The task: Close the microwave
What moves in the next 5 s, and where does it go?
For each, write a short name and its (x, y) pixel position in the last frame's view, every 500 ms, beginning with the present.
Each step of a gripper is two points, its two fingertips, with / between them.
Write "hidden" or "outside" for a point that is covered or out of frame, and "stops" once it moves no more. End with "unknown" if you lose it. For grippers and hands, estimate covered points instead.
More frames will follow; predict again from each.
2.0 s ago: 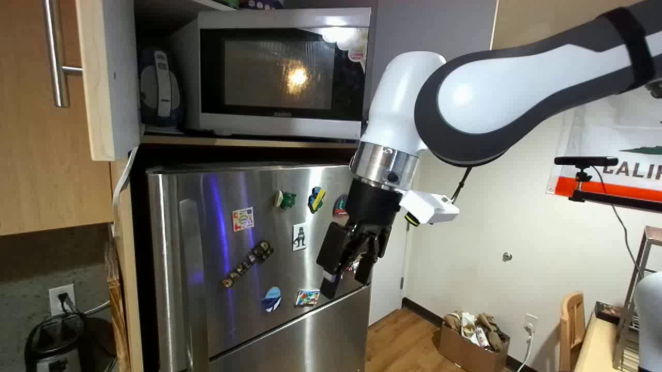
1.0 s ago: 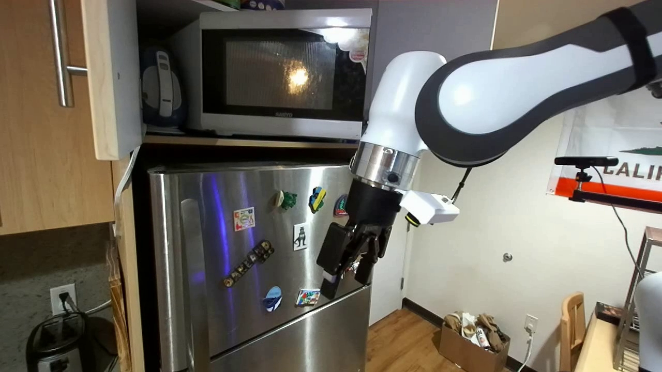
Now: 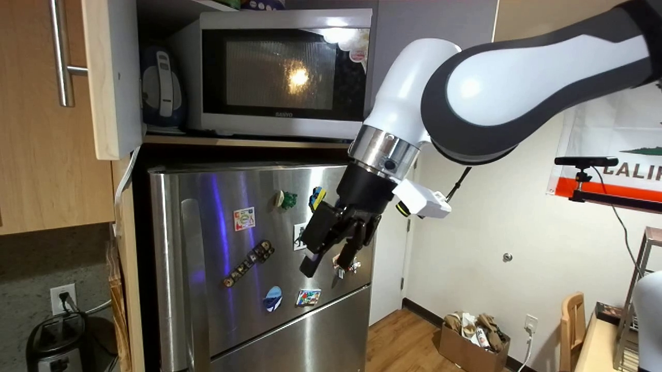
gripper: (339, 265)/(307, 272) (324, 216)/(292, 211) (344, 150)/(319, 130) (348, 145)/(324, 124) (351, 118)/(327, 91) (342, 95)/(330, 82) (351, 88)/(350, 88) (352, 101)/(351, 101) (354, 106)/(353, 105) stops

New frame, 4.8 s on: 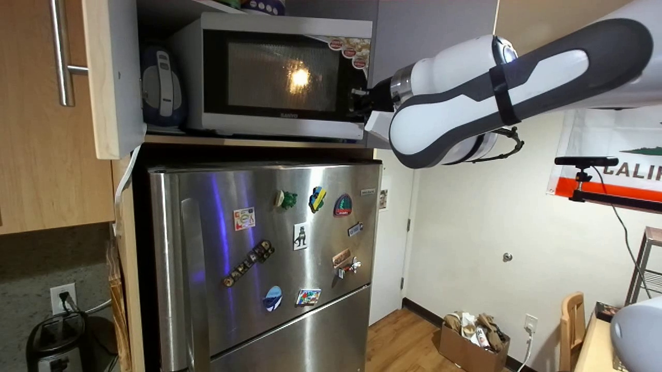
gripper: (350, 112)/(349, 111) (355, 106)/(354, 105) (343, 100)/(342, 100) (339, 102)/(338, 101) (336, 108)/(336, 107) (339, 103)/(338, 103) (342, 102)/(342, 102) (332, 118)/(332, 118) (337, 113)/(337, 113) (339, 125)/(339, 125) (334, 125)/(333, 124)

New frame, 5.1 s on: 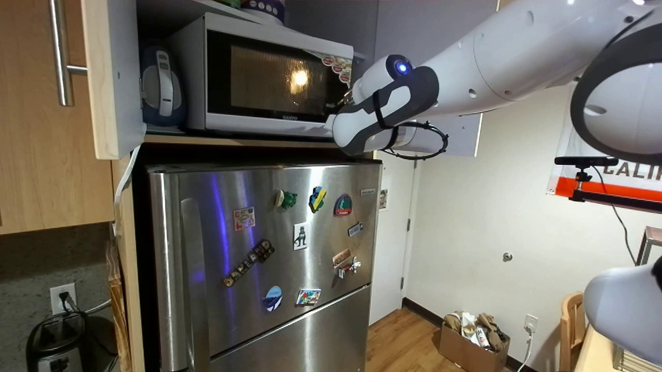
gripper: (333, 124)/(333, 124) (329, 121)/(329, 121) (326, 115)/(326, 115) (330, 113)/(329, 113) (328, 110)/(328, 110) (317, 111)/(316, 111) (311, 111)/(311, 111) (313, 101)/(313, 100) (312, 97)/(312, 97) stops

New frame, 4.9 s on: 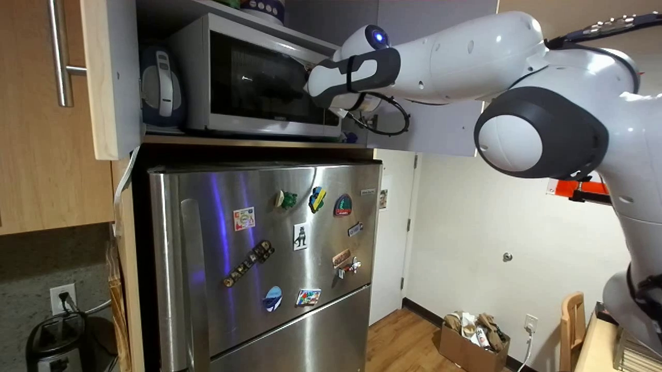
gripper: (312, 95)/(312, 95) (315, 96)/(315, 95) (324, 76)/(314, 65) (316, 68)/(311, 61) (300, 81)/(299, 80) (297, 87)/(296, 87) (301, 92)/(300, 91) (309, 100)/(302, 97) (323, 110)/(303, 104) (333, 122)/(313, 117) (333, 124)/(313, 119)

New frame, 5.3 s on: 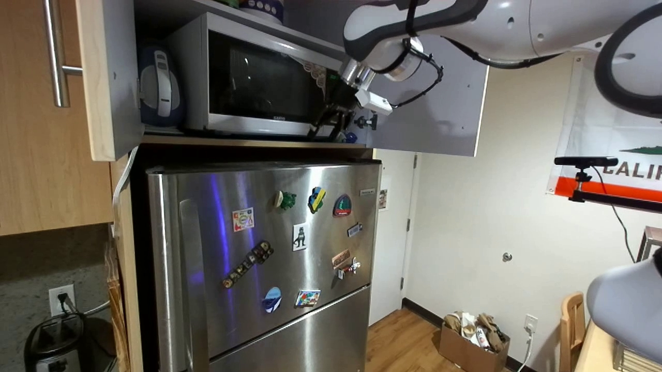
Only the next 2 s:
gripper: (330, 140)/(311, 138) (332, 174)/(316, 180) (344, 202)/(331, 214) (348, 222)/(341, 233) (368, 230)/(365, 244)

